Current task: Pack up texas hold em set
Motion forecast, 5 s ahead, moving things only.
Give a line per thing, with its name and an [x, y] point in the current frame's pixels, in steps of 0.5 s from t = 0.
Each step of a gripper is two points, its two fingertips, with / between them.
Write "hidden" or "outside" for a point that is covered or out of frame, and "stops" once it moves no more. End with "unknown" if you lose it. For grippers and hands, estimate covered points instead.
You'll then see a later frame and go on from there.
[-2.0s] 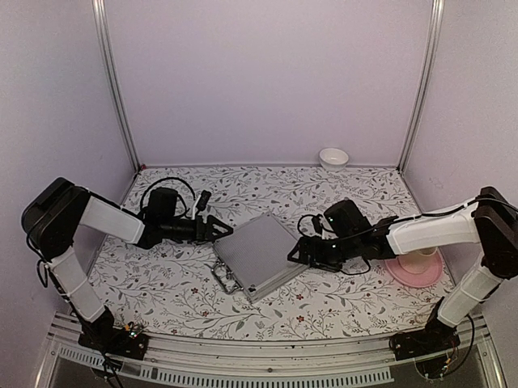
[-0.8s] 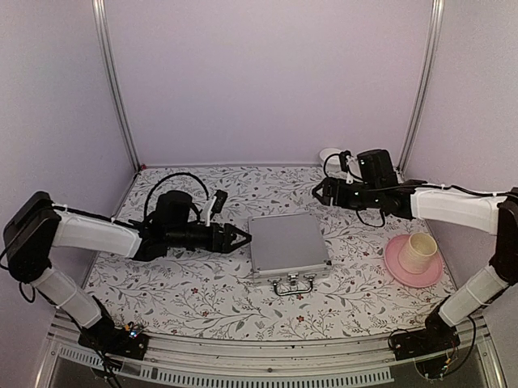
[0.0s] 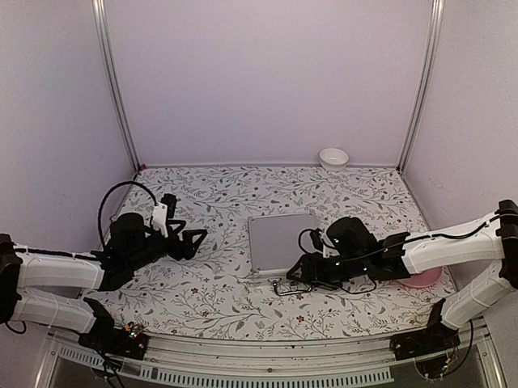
robot's left gripper: [185, 223]/[206, 232] [179, 214]/[200, 224] [180, 217]/[202, 226] stops
robot's right gripper: [287, 276]/[304, 282] [282, 278]/[299, 284] [281, 282]/[299, 287] [278, 282]/[297, 287] [277, 277]/[294, 284] [277, 276]/[294, 283] [273, 273]/[289, 281] [271, 270]/[287, 278] [279, 275]/[296, 283] [280, 282]/[299, 288] [278, 281]/[296, 287]

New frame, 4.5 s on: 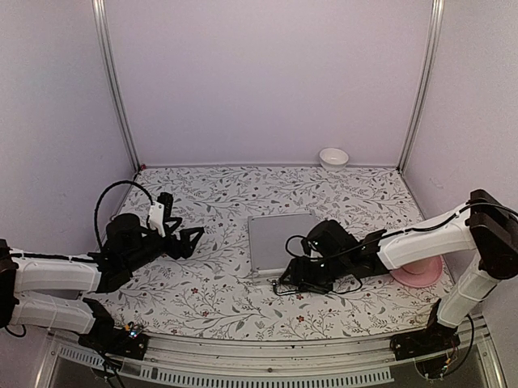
silver aluminum poker case: [288, 247] [288, 247] [288, 247] [288, 247] [288, 247] [288, 247] [288, 247] [288, 247] [288, 247] [283, 240] [278, 239]
robot's left gripper: [182, 220]/[203, 230] [182, 220]/[203, 230] [182, 220]/[203, 230] [182, 220]/[203, 230] [182, 220]/[203, 230] [182, 220]/[203, 230] [186, 221]/[207, 232] [230, 186]/[247, 191] [255, 197]/[270, 199] [253, 211]/[267, 211] [236, 228]/[251, 230]
robot's right gripper: [280, 282]/[299, 288] [278, 281]/[296, 287] [276, 276]/[294, 284] [277, 273]/[293, 282] [274, 271]/[290, 281] [272, 270]/[288, 279] [275, 264]/[292, 273] [311, 263]/[329, 274] [303, 264]/[322, 275] [303, 249]/[321, 260] [299, 230]/[317, 238]

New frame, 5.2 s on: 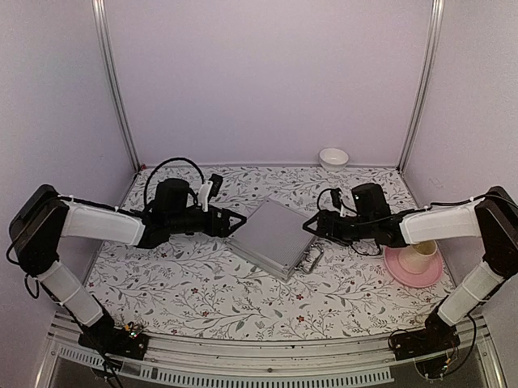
robot's left gripper: [229, 216]/[245, 220] [254, 204]/[263, 209] [262, 221]/[269, 224] [267, 231]/[273, 233] [281, 249]/[286, 252] stops
robot's right gripper: [303, 227]/[321, 234] [311, 239]/[321, 243] [312, 243]/[320, 245] [311, 249]/[319, 250] [310, 252]/[318, 254] [308, 254]/[315, 255] [308, 255]/[314, 257] [306, 250]/[312, 253] stops

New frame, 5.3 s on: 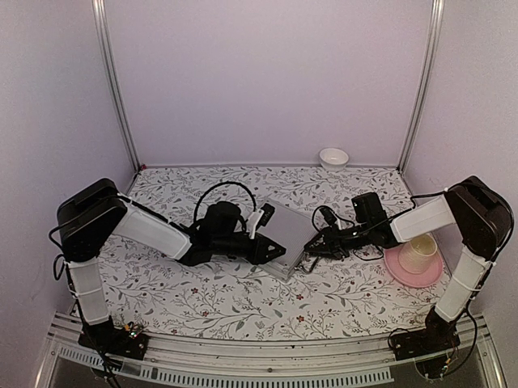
robot's right gripper: [305, 248]/[311, 253] [305, 248]/[310, 253] [305, 247]/[310, 252] [303, 239]/[308, 244] [306, 236]/[312, 240] [309, 247]/[317, 247] [310, 253]/[318, 251] [310, 256]/[316, 254] [310, 257]/[314, 255] [310, 258]/[312, 257] [312, 254]/[313, 254]

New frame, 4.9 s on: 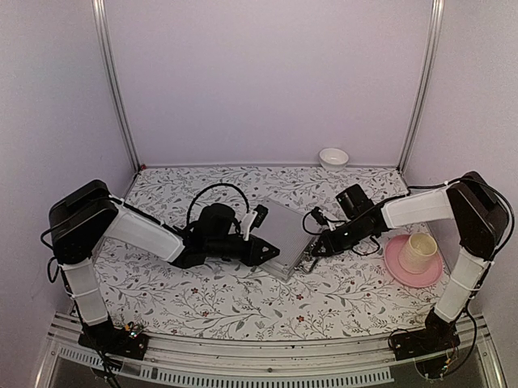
robot's left gripper: [273, 250]/[278, 253] [273, 251]/[278, 253] [272, 251]/[277, 253] [271, 240]/[278, 243] [260, 240]/[268, 244] [260, 239]/[267, 243] [260, 239]/[267, 242] [256, 240]/[263, 243] [259, 243]/[265, 250] [250, 244]/[256, 249] [247, 236]/[258, 246]
robot's right gripper: [312, 254]/[313, 254] [307, 250]/[308, 250] [307, 246]/[313, 246] [319, 239]/[328, 240] [318, 240]/[326, 241] [317, 243]/[322, 244] [315, 248]/[319, 248] [304, 261]/[309, 261] [305, 258]/[312, 257] [298, 261]/[307, 260] [302, 261]/[310, 262]

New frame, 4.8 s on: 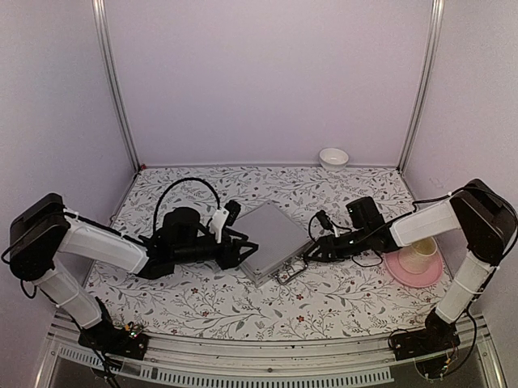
robot's left gripper: [247, 239]/[257, 247] [244, 234]/[256, 244] [244, 234]/[256, 244] [242, 231]/[255, 241] stops
robot's right gripper: [304, 257]/[313, 257] [298, 263]/[305, 263] [293, 251]/[298, 252] [295, 254]/[300, 254] [286, 272]/[295, 269] [286, 274]/[295, 269] [281, 274]/[288, 271] [280, 271]/[287, 270] [280, 267]/[287, 267] stops

